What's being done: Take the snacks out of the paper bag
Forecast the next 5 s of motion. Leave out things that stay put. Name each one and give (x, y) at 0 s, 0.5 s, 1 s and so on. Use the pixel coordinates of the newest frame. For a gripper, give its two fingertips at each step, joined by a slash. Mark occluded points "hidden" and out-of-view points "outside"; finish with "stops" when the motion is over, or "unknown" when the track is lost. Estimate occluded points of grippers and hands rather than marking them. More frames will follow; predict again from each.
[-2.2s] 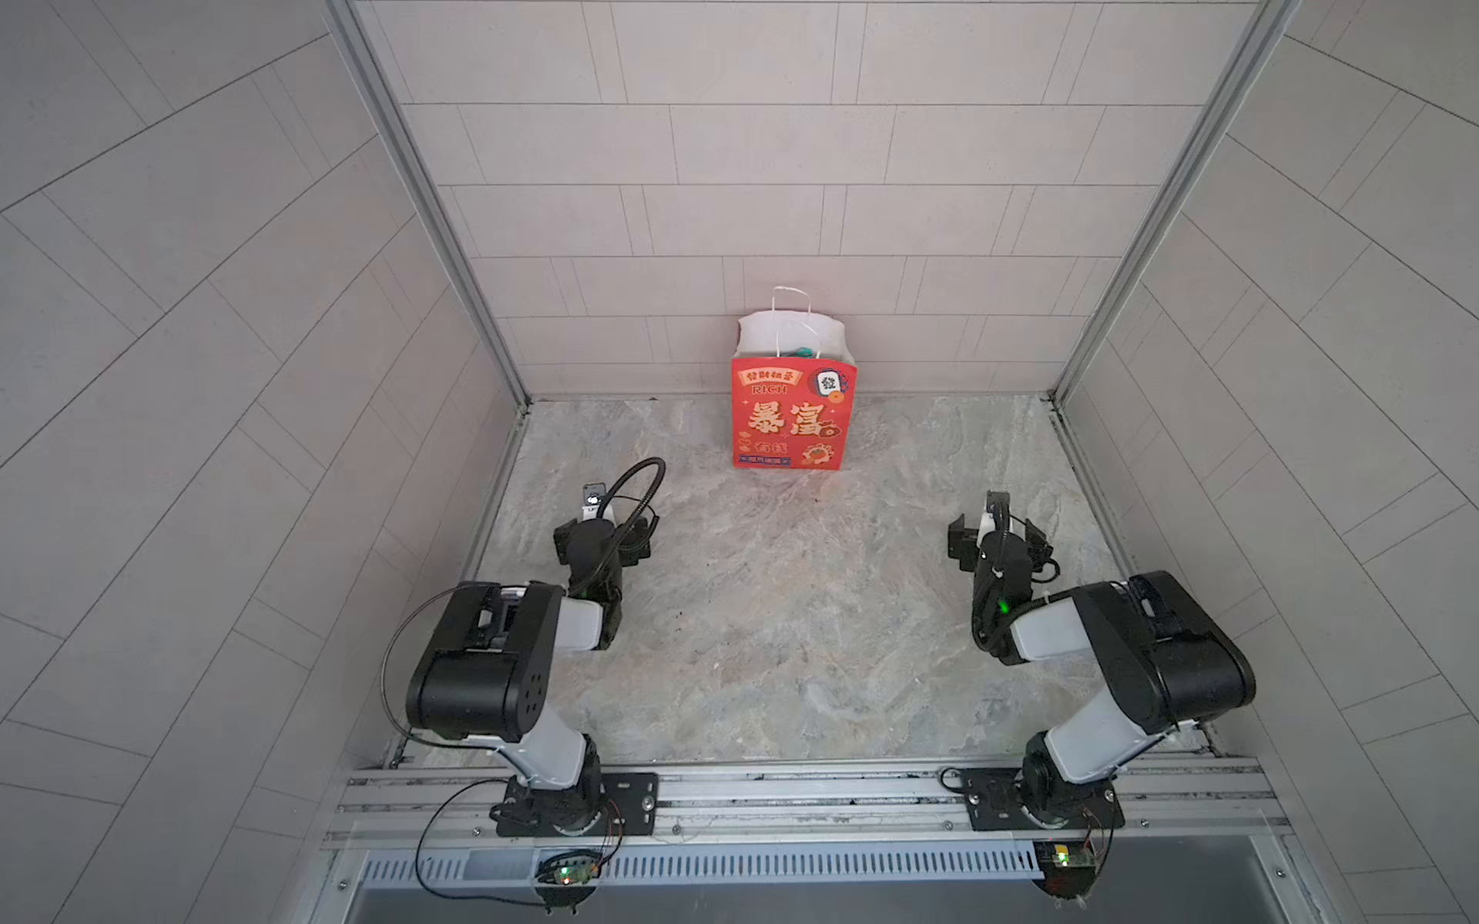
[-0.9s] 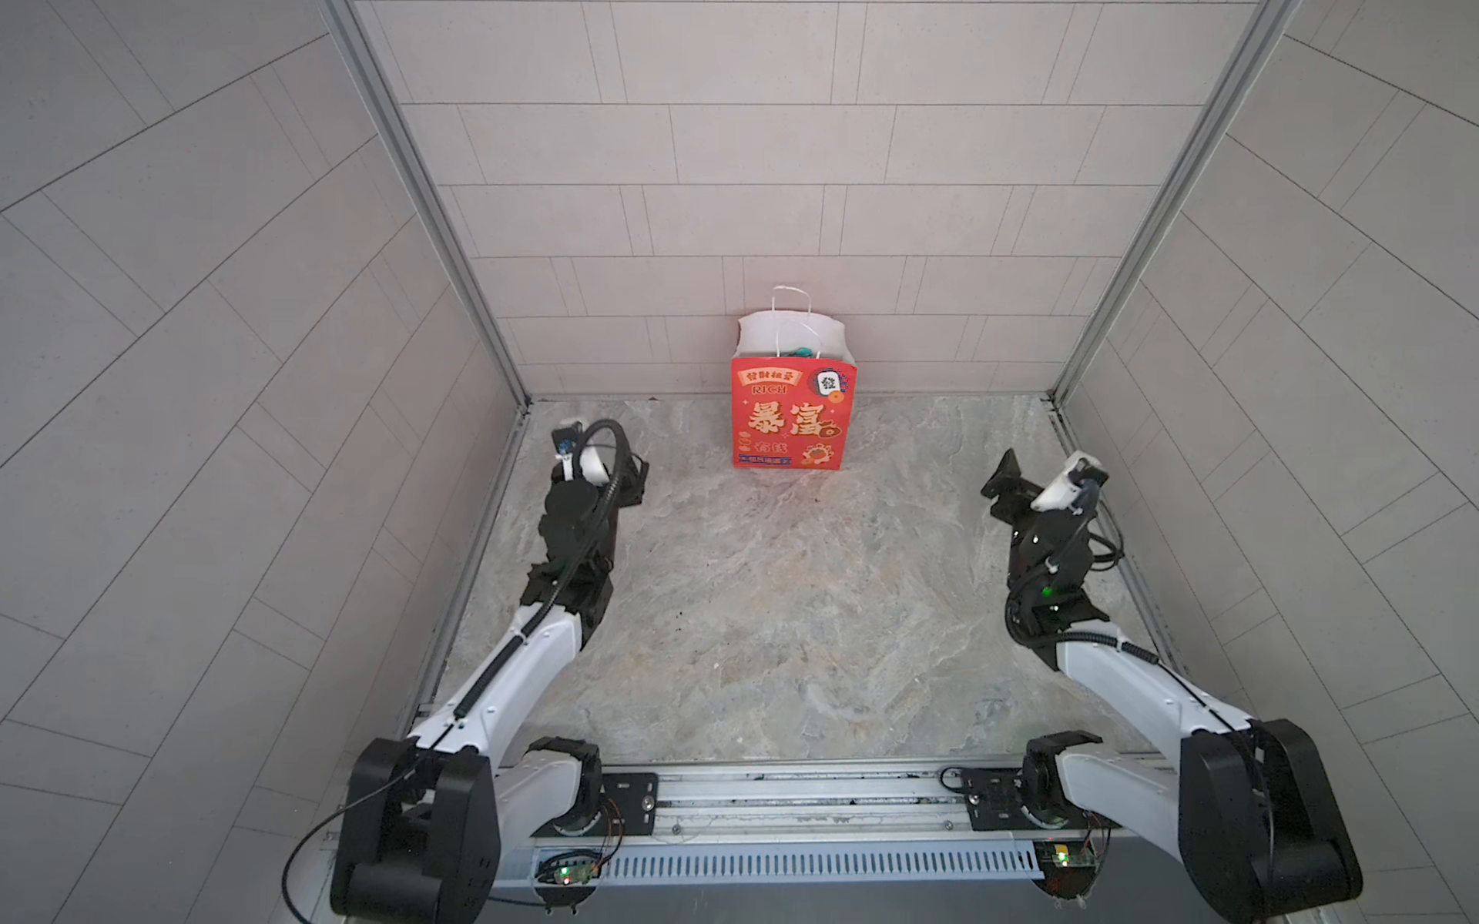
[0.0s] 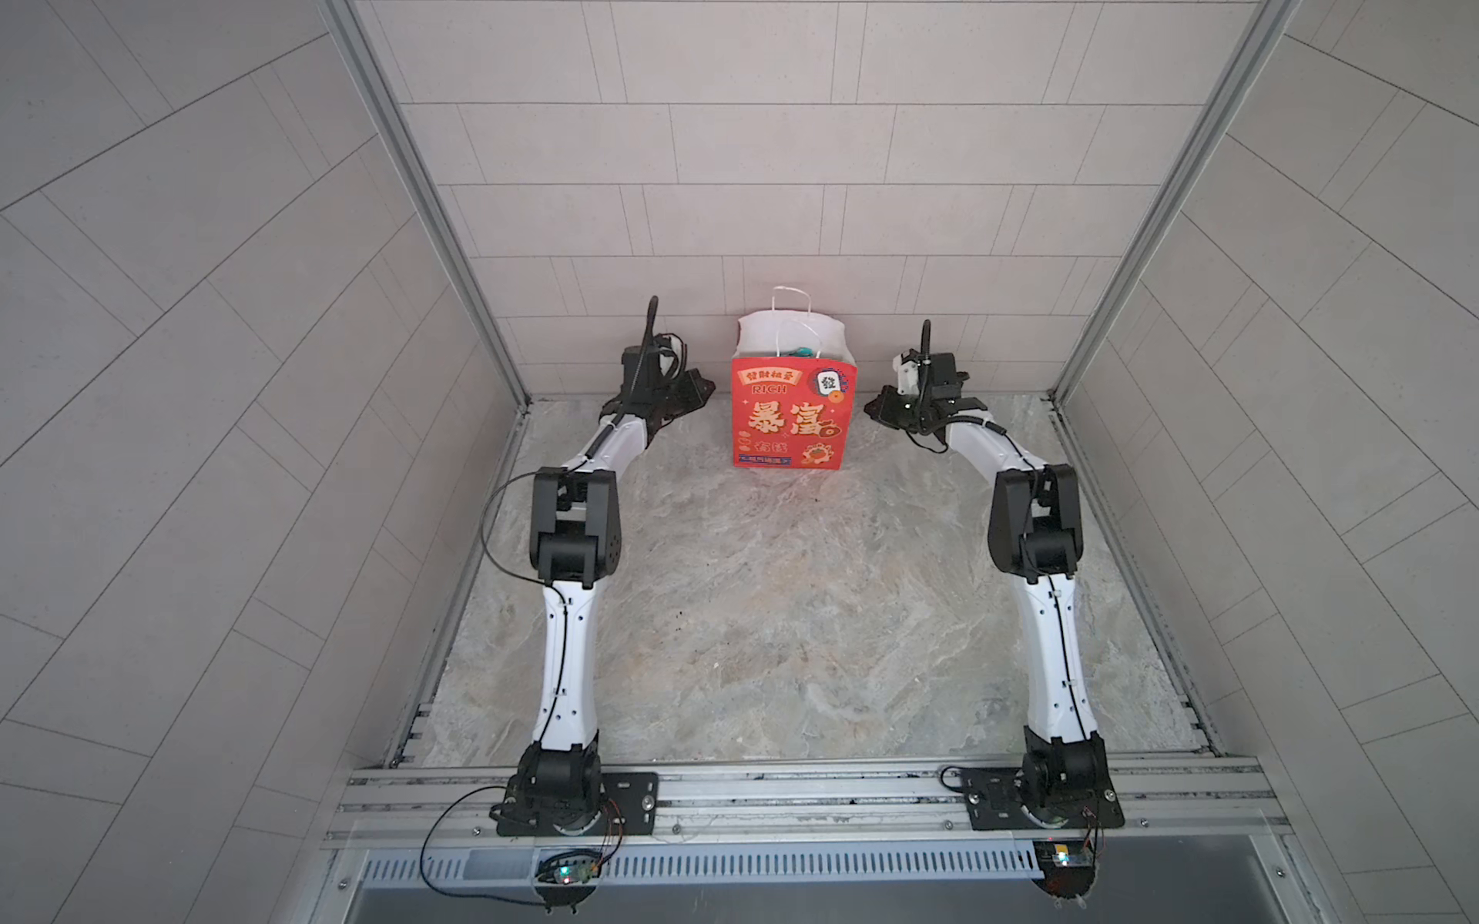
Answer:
red paper bag: (793, 393) (790, 395) (789, 403) (774, 413) (774, 413) (774, 413) (786, 419) (800, 426) (804, 430) (803, 431) (788, 447)
teal snack packet: (800, 358) (799, 361) (794, 371) (783, 383) (783, 383) (783, 383) (792, 389) (802, 395) (804, 397) (803, 399) (784, 420)
left gripper: (712, 381)/(709, 393) (732, 396)/(732, 408) (729, 412)/(727, 424) (716, 431)/(714, 444) (702, 398)/(696, 410) (718, 407)/(715, 418) (729, 419)/(726, 430) (738, 429)/(735, 440) (739, 428)/(737, 438) (739, 430)/(736, 440) (727, 449)/(727, 463)
right gripper: (864, 407)/(869, 416) (850, 398)/(850, 410) (849, 409)/(850, 421) (837, 419)/(840, 429) (881, 404)/(887, 414) (861, 406)/(866, 415) (860, 403)/(863, 414) (863, 400)/(865, 411) (866, 411)/(867, 423) (863, 429)/(863, 441) (850, 457)/(850, 469)

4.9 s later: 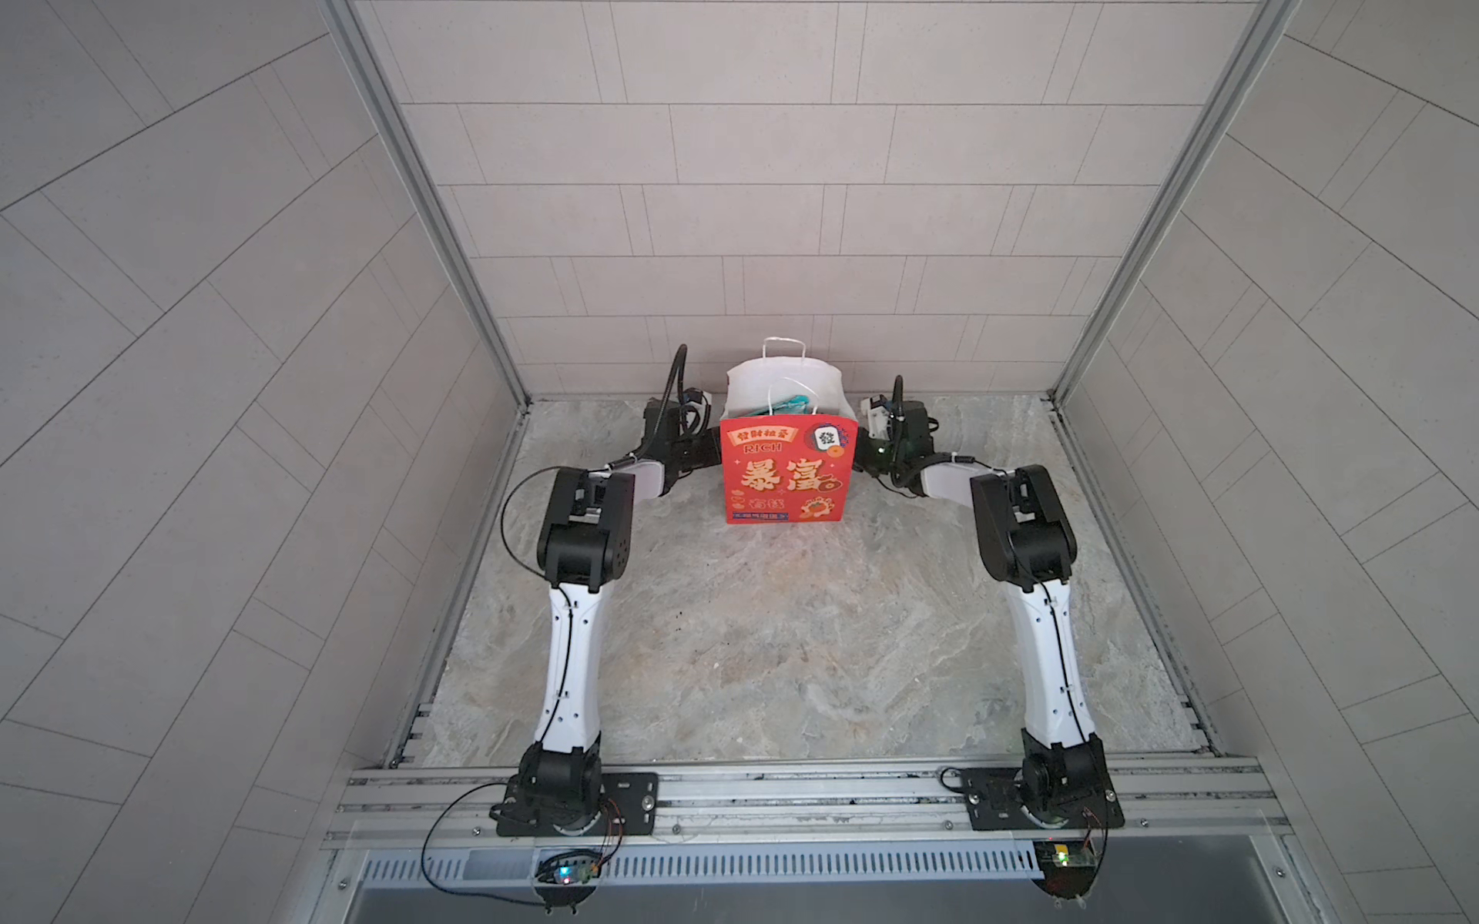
red paper bag: (788, 441) (788, 464) (760, 478) (760, 478) (760, 478) (760, 478) (760, 478) (759, 480) (758, 484) (761, 495) (768, 507)
teal snack packet: (788, 413) (772, 437) (756, 453) (756, 453) (756, 453) (756, 453) (756, 453) (753, 458) (748, 475) (746, 497) (748, 511)
left gripper: (728, 439)/(728, 453) (726, 476)/(723, 490) (696, 471)/(693, 485) (695, 404)/(681, 434) (720, 356)/(693, 389) (745, 411)/(722, 432) (755, 411)/(726, 430) (750, 412)/(727, 428) (744, 417)/(729, 429) (737, 440)/(722, 452) (732, 463)/(716, 475)
right gripper: (848, 448)/(848, 460) (855, 480)/(855, 494) (827, 515)/(830, 527) (864, 481)/(873, 497) (889, 471)/(905, 501) (884, 510)/(901, 540) (869, 519)/(890, 549) (851, 535)/(870, 560) (829, 550)/(842, 568) (827, 562)/(840, 577) (824, 576)/(835, 588)

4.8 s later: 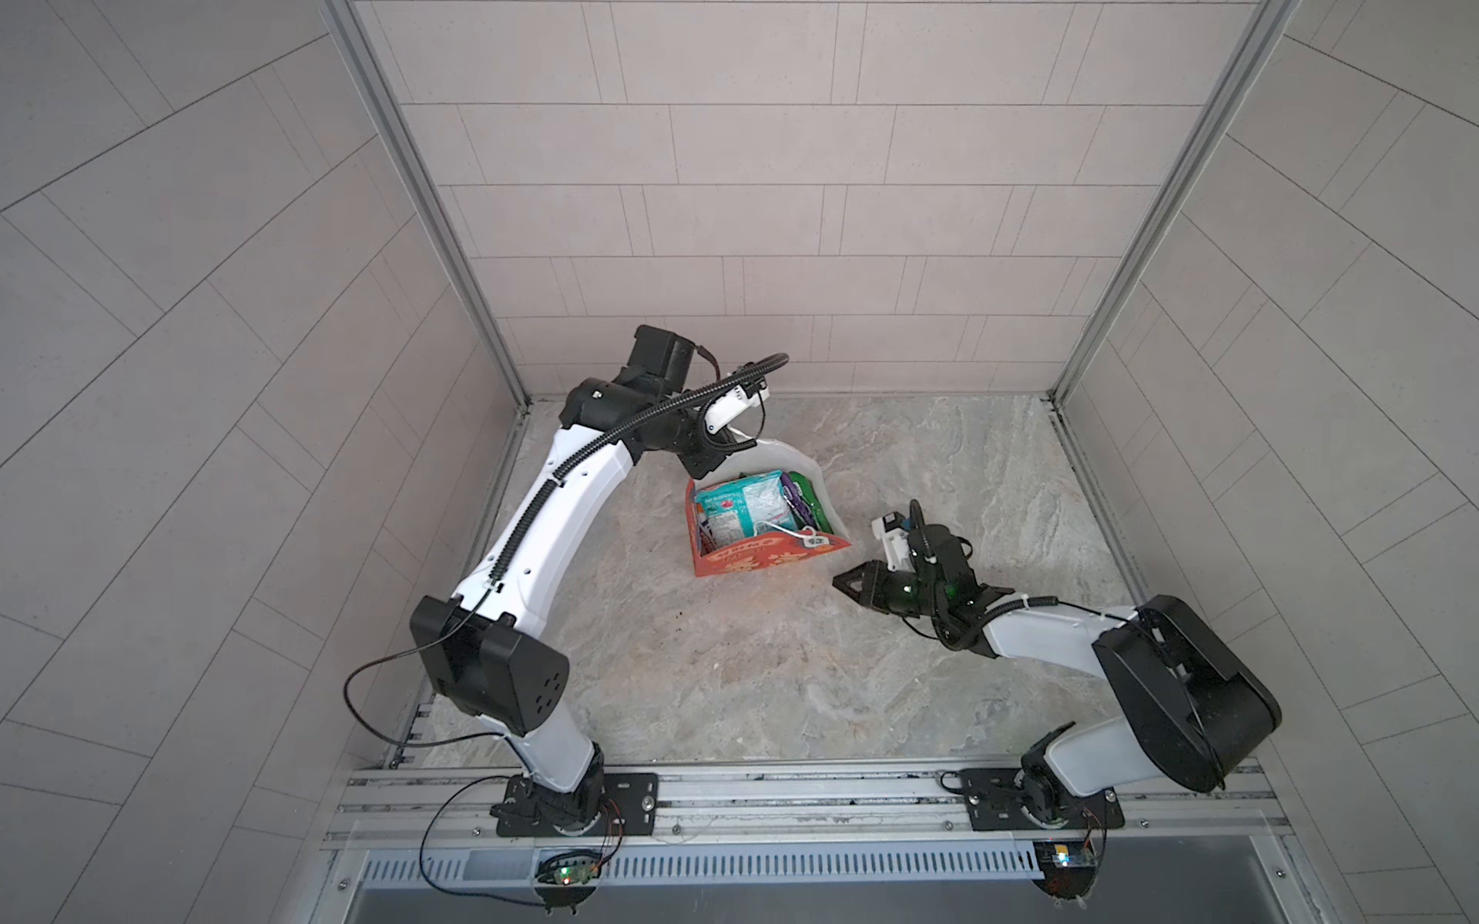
red paper bag: (765, 506) (772, 508) (774, 478) (786, 490) (797, 501) (801, 510) (804, 515) (806, 519) stops
teal snack packet: (746, 511) (751, 513) (751, 480) (773, 492) (791, 507) (800, 516) stops
left gripper: (730, 460)/(714, 471) (735, 469)/(719, 480) (749, 450)/(735, 460) (757, 474)/(744, 483) (768, 496)/(756, 505) (782, 506)/(770, 516) (787, 510)/(776, 519) stops
right gripper: (832, 580)/(843, 591) (811, 571)/(823, 582) (795, 531)/(806, 543) (840, 540)/(851, 557) (925, 522)/(938, 559) (899, 518)/(920, 556) (855, 515)/(879, 545) (845, 534)/(866, 559) (852, 557)/(870, 581) (842, 501)/(856, 529) (820, 497)/(834, 524)

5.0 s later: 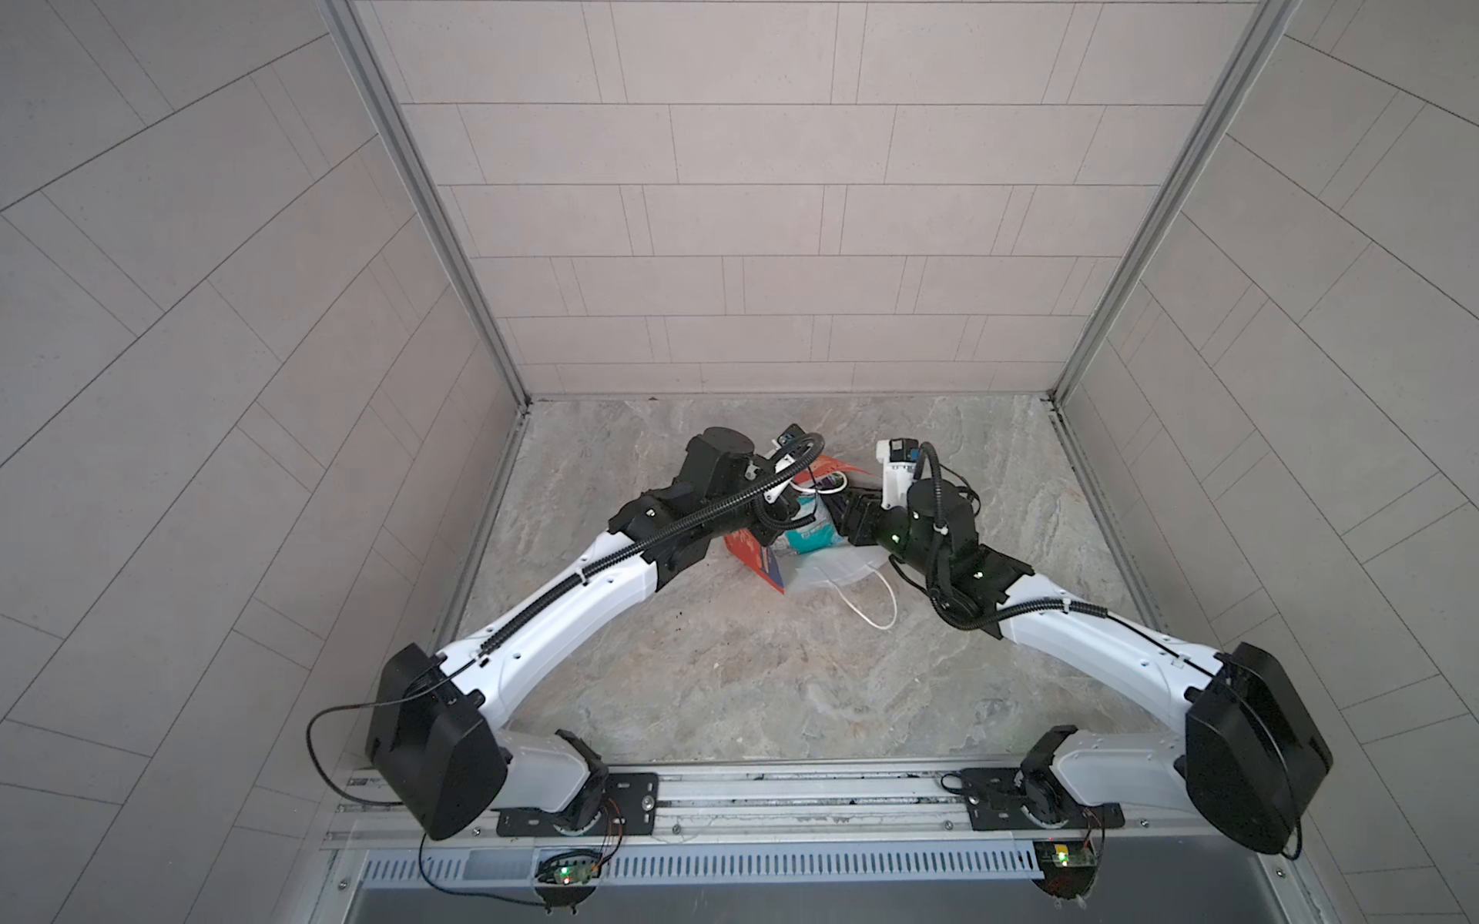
teal snack packet: (809, 522) (809, 522) (809, 522) (813, 520) (818, 533) (863, 521) (934, 494) (968, 486) (964, 496) (949, 511) (940, 515)
right gripper: (820, 497)/(834, 524) (811, 497)/(823, 522) (813, 497)/(821, 517) (816, 495)/(823, 509) (835, 505)/(840, 515) (901, 486)/(906, 496) (975, 460)/(978, 471) (1000, 452)/(1000, 466) (981, 461)/(977, 478) (958, 471)/(961, 484) (951, 475)/(955, 486)

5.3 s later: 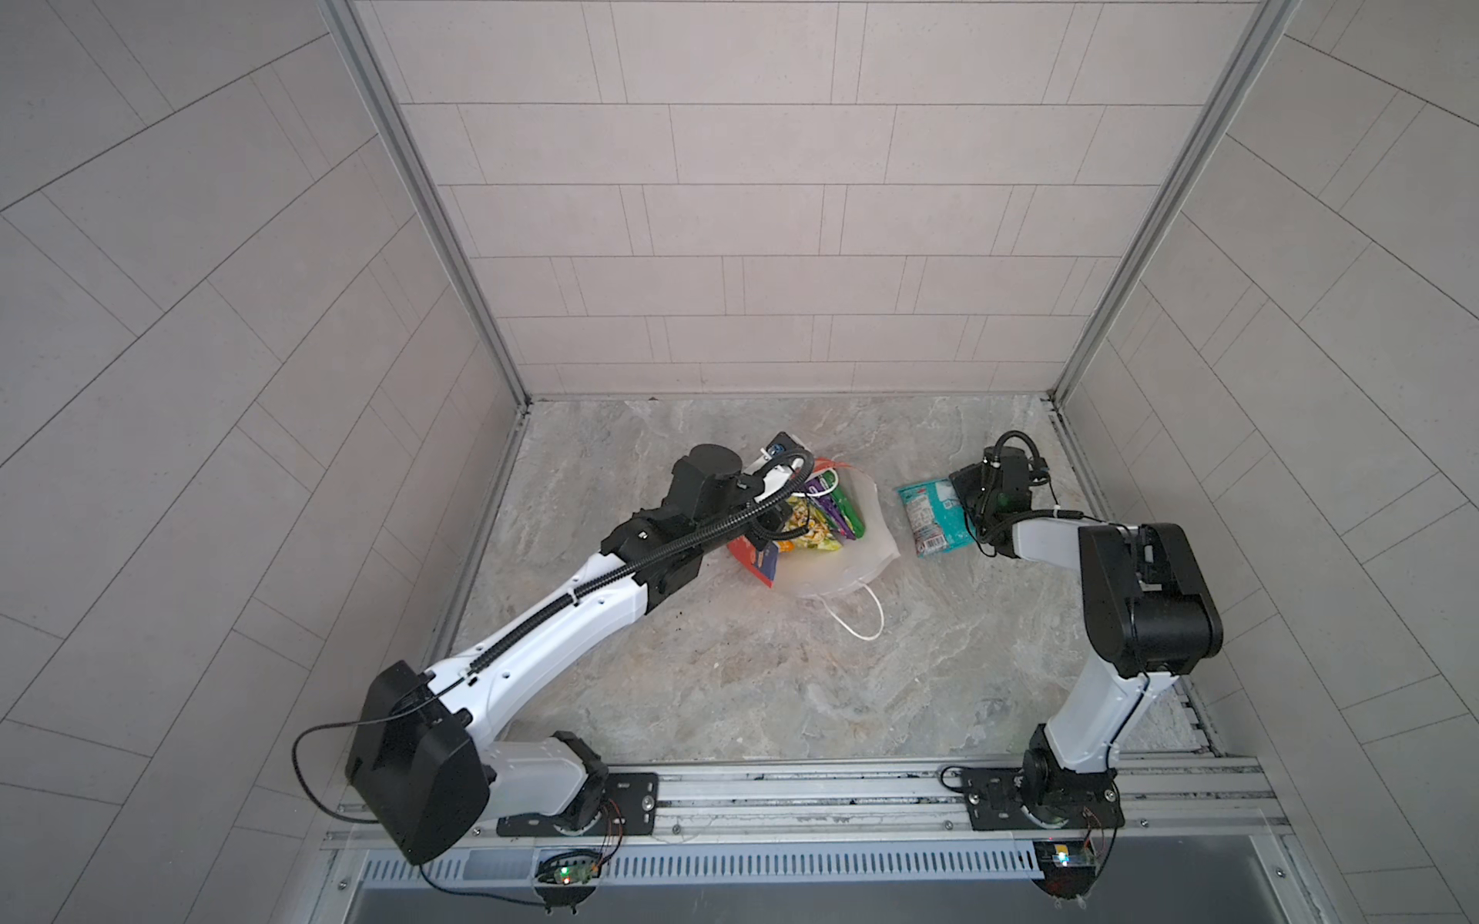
right gripper: (950, 476)/(954, 487) (947, 487)/(957, 508) (971, 418)/(973, 450) (882, 495)/(899, 529) (831, 522)/(851, 556) (814, 509)/(829, 541) (816, 521)/(826, 550) (815, 543)/(826, 561) (802, 534)/(811, 550) (803, 528)/(809, 541) (815, 522)/(820, 534)

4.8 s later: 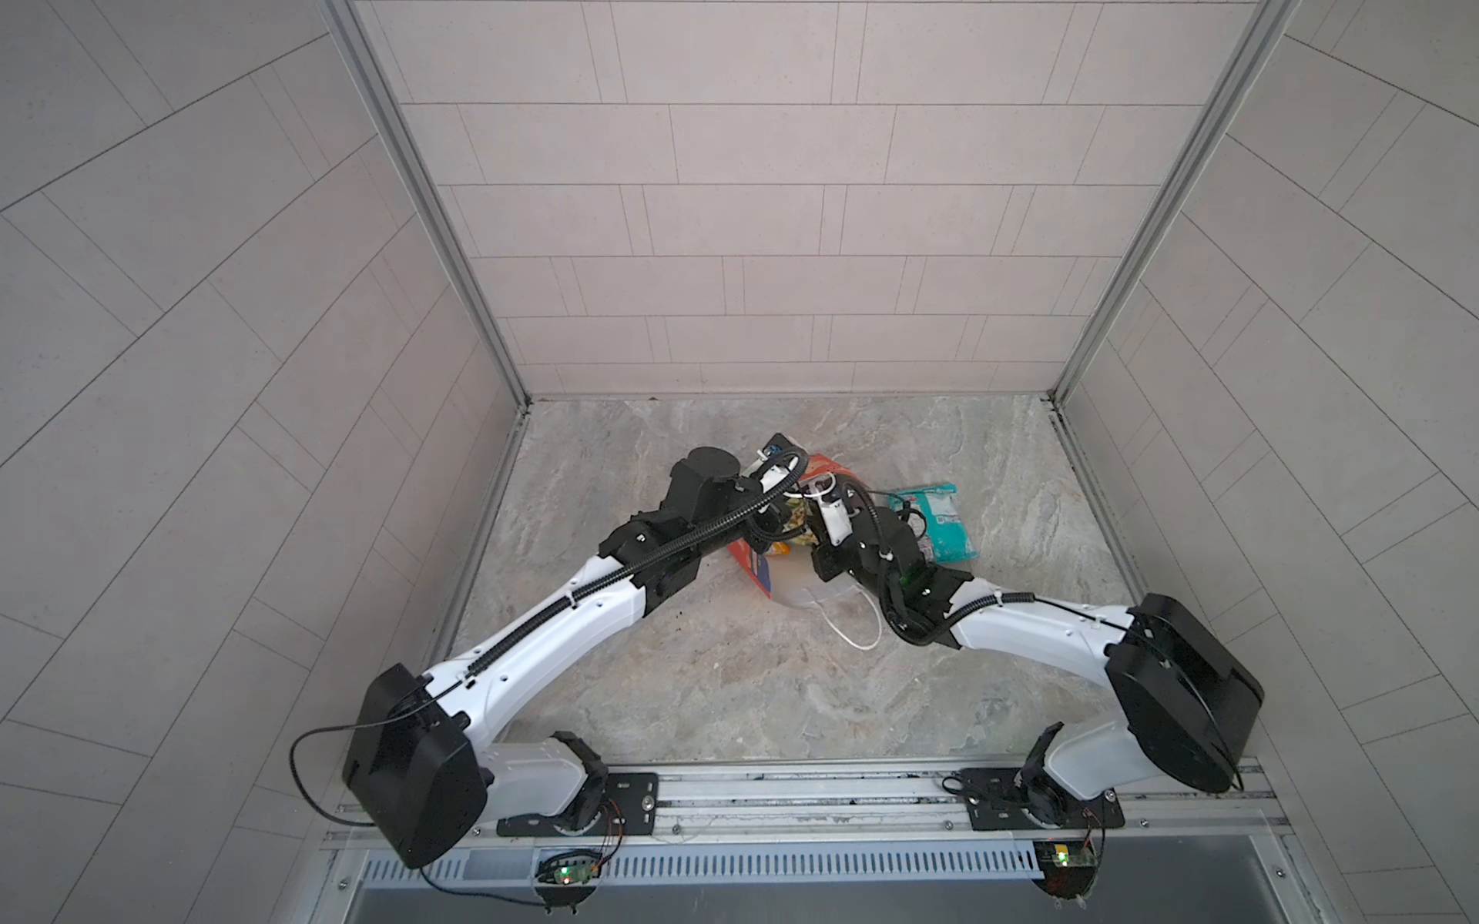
yellow snack packet: (797, 524) (811, 524) (850, 522) (899, 511) (1002, 458) (1032, 472) (1010, 490) (988, 495) (968, 497) stops
right gripper: (806, 522)/(811, 534) (832, 522)/(837, 534) (880, 520)/(885, 529) (930, 514)/(935, 525) (1013, 470)/(1006, 487) (1029, 480)/(1023, 491) (1015, 495)/(1011, 504) (999, 505)/(1002, 510) (982, 515)/(998, 513) (972, 533)/(992, 531) (937, 538)/(955, 536)

